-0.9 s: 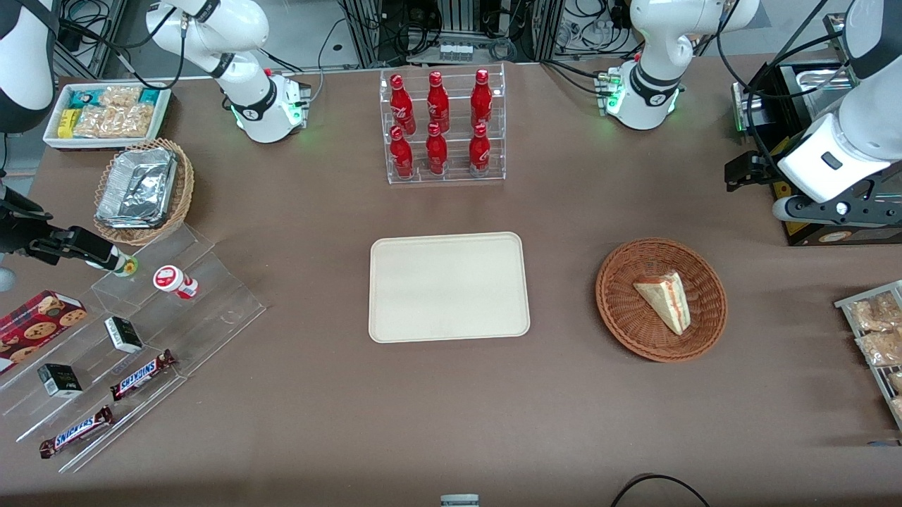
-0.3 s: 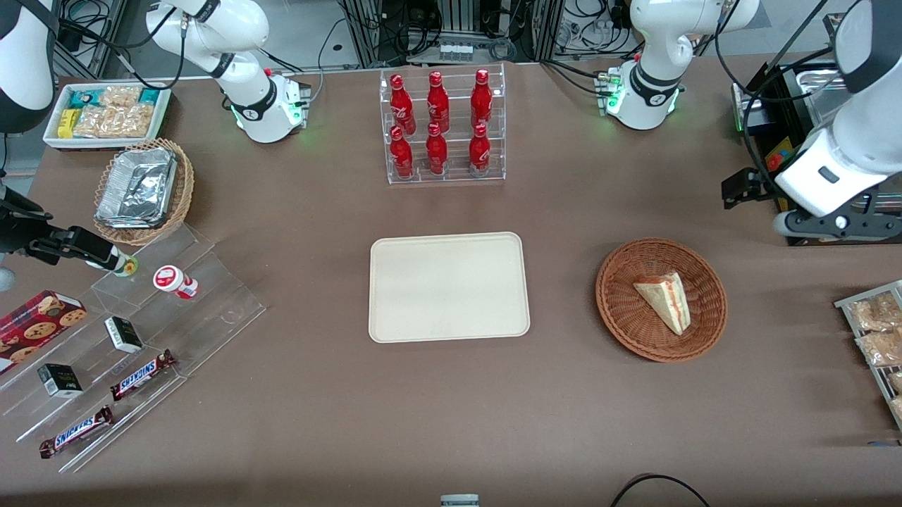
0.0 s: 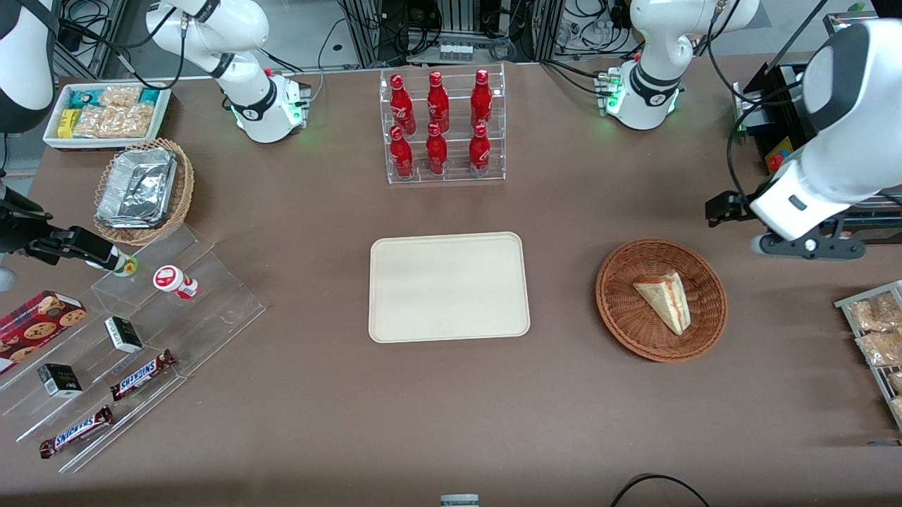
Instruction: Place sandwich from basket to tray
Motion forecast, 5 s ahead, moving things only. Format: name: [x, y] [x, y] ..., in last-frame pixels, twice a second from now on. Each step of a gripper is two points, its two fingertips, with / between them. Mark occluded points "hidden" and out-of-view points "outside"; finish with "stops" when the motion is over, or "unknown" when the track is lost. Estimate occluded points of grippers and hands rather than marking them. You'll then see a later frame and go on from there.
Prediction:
wrapped triangular sandwich: [665, 300] [665, 300] [665, 300] [665, 300] [665, 300] [665, 300] [665, 300] [665, 300] [661, 295] [603, 290] [536, 290]
gripper: [712, 222]/[767, 225] [692, 246]/[741, 248] [672, 264]/[715, 263] [670, 279]/[706, 263] [666, 296]/[692, 270] [659, 298]/[684, 272] [655, 298]/[676, 278] [661, 292]/[669, 284] [662, 283]/[668, 280] [606, 275]/[613, 274] [535, 275]/[542, 274]

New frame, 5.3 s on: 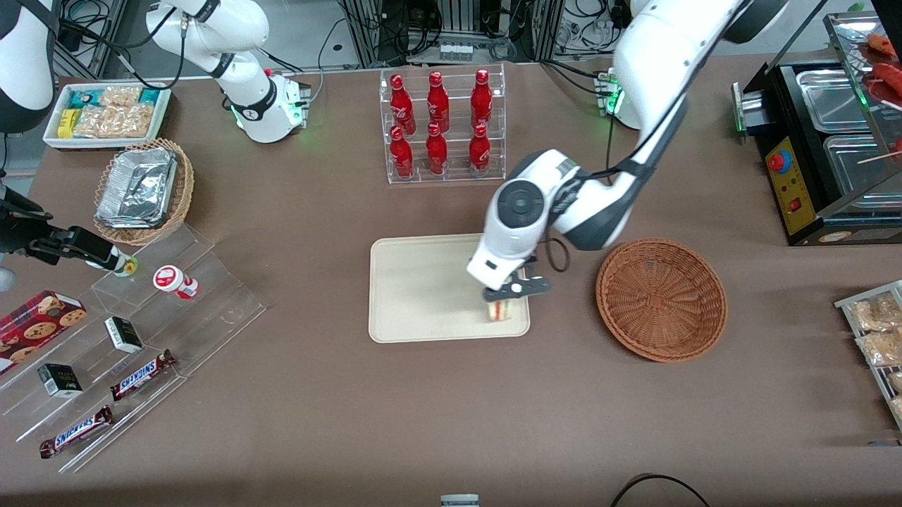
wrapped triangular sandwich: [496, 290] [482, 289] [467, 287] [455, 286] stops
gripper: [495, 272]/[502, 271] [459, 268]/[465, 267] [454, 269]/[460, 268] [447, 271]/[463, 267] [434, 274]/[471, 263] [442, 271]/[484, 260] [491, 277]/[537, 268] [556, 281]/[604, 275] [602, 275]/[652, 270] [661, 241]/[714, 241] [702, 208]/[757, 207]

